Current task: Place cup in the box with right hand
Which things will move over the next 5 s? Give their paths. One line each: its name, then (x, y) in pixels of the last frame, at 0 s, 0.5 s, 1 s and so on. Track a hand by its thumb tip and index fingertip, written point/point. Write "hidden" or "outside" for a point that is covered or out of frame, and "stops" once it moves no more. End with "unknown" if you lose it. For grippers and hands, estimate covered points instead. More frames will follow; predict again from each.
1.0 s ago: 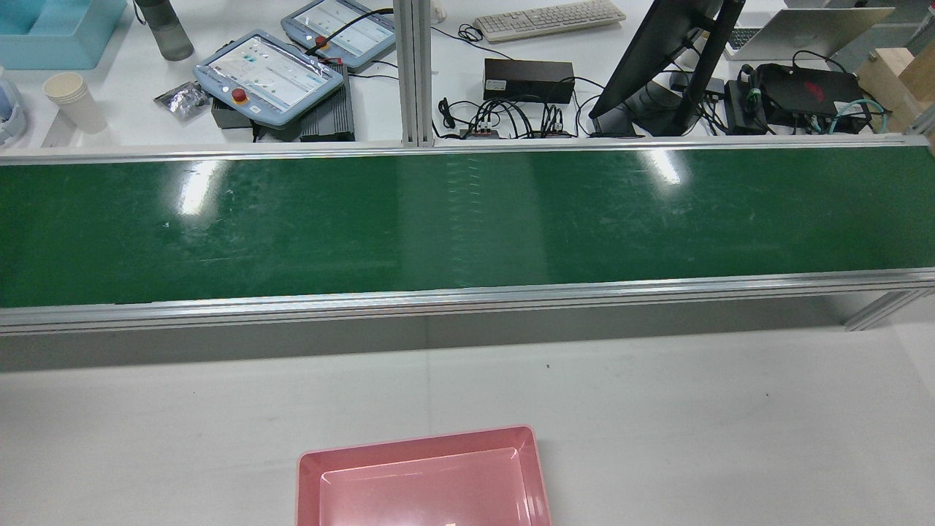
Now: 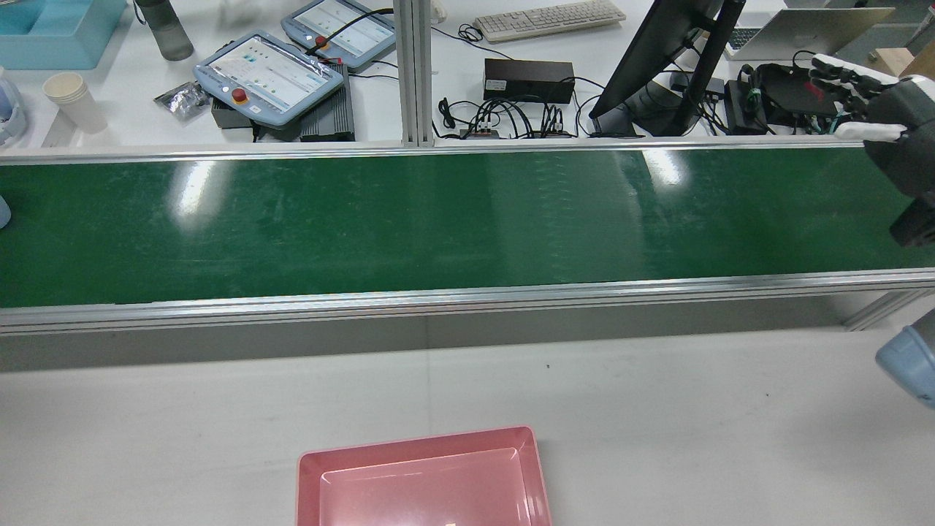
blue plastic cup: (0, 209) (31, 197) (71, 188) (130, 186) (189, 184) (241, 182) (297, 181) (352, 180) (408, 179) (462, 177) (516, 175)
right robot hand: (837, 131)/(812, 63) (722, 148)/(718, 73) (638, 166)/(649, 86) (618, 185)/(631, 105) (602, 200)/(617, 120) (604, 197)/(619, 118) (605, 195)/(620, 116) (607, 197)/(621, 118) (603, 198)/(616, 119) (595, 200)/(607, 120) (586, 202)/(598, 121)

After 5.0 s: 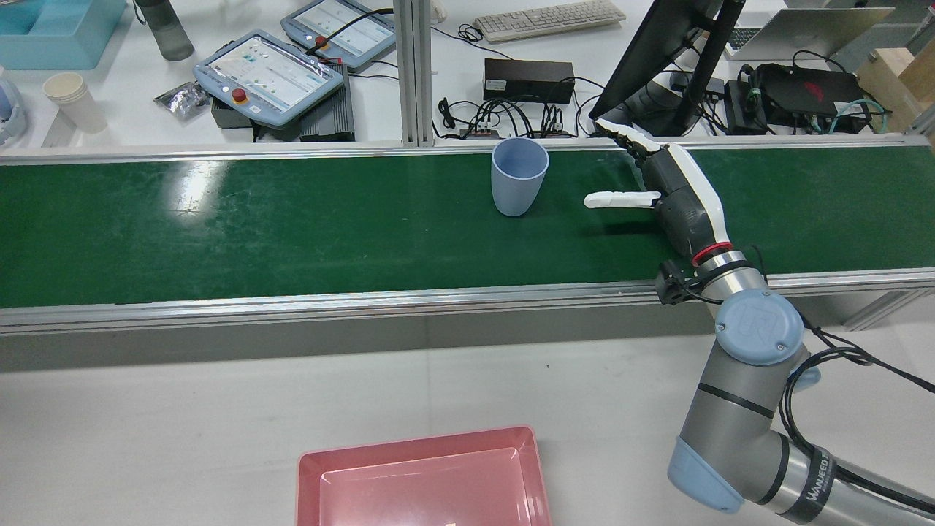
blue plastic cup: (519, 175) (560, 174) (602, 173) (634, 172) (639, 168) (573, 247) (496, 392) (471, 454) (466, 476) (479, 468) (478, 468)
right robot hand: (586, 202)/(598, 121) (587, 192)/(596, 128) (588, 182)/(594, 135) (598, 172)/(599, 141) (608, 162)/(599, 135) (541, 257)/(521, 213) (464, 423)/(447, 365) (450, 500)/(431, 395) (482, 504)/(445, 324) (517, 466)/(476, 276) outside

